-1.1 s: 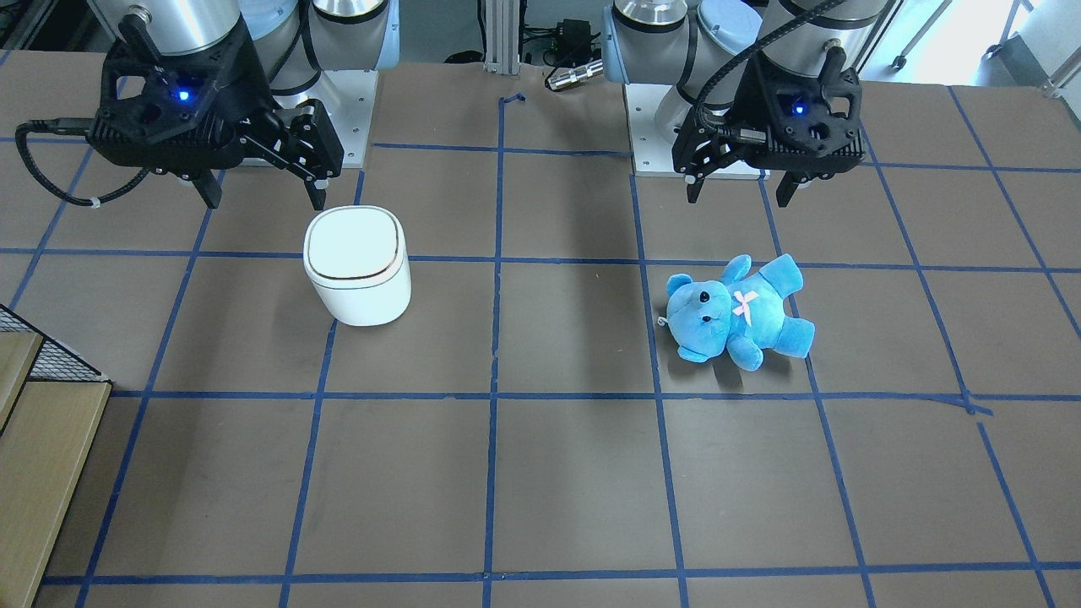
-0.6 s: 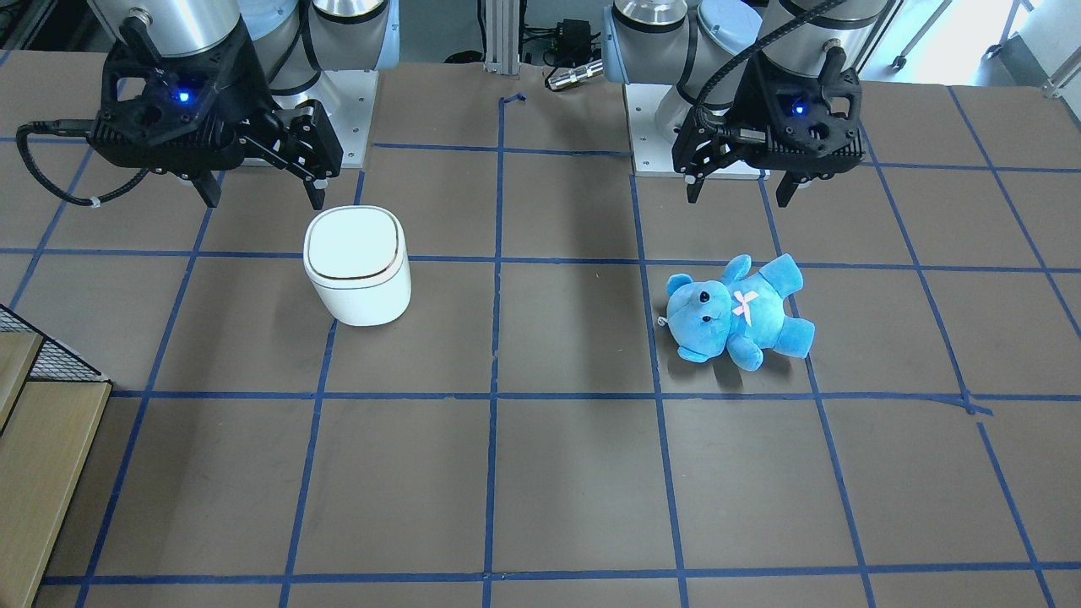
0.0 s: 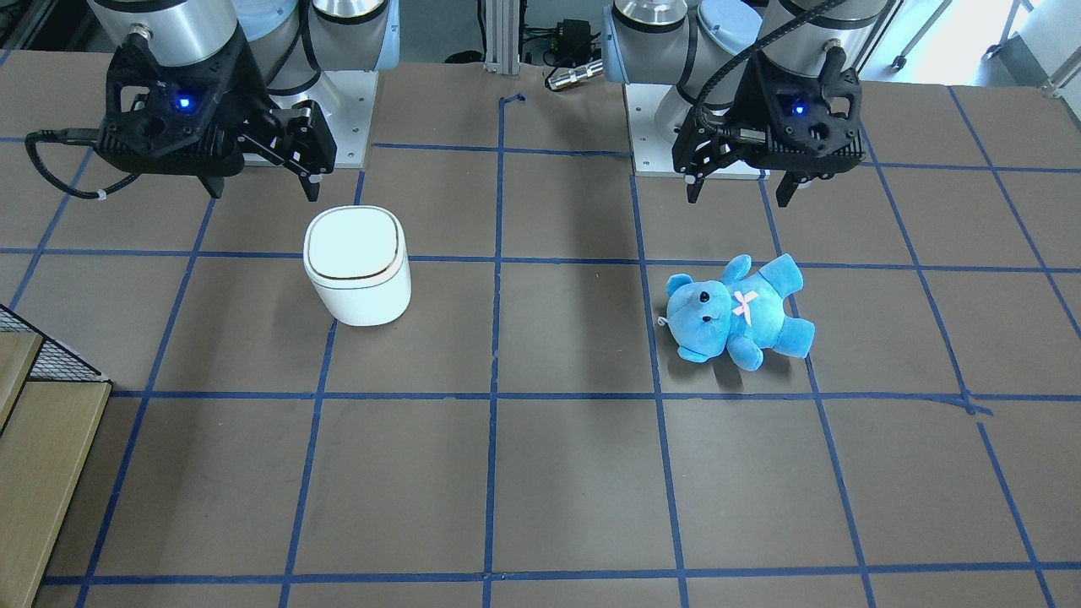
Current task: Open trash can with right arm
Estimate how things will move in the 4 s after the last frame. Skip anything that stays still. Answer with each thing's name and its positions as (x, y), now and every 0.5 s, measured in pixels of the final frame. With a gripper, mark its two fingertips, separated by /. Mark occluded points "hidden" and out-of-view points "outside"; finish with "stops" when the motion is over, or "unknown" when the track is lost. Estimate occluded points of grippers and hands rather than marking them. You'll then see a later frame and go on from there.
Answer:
robot's right gripper: (311, 194)/(220, 189) (309, 190)/(270, 187) (315, 210)/(315, 210) (330, 231)/(329, 231) (334, 231)/(334, 231) (335, 228)/(328, 227) (329, 177)/(269, 168) (322, 173)/(233, 162) (318, 185)/(228, 173)

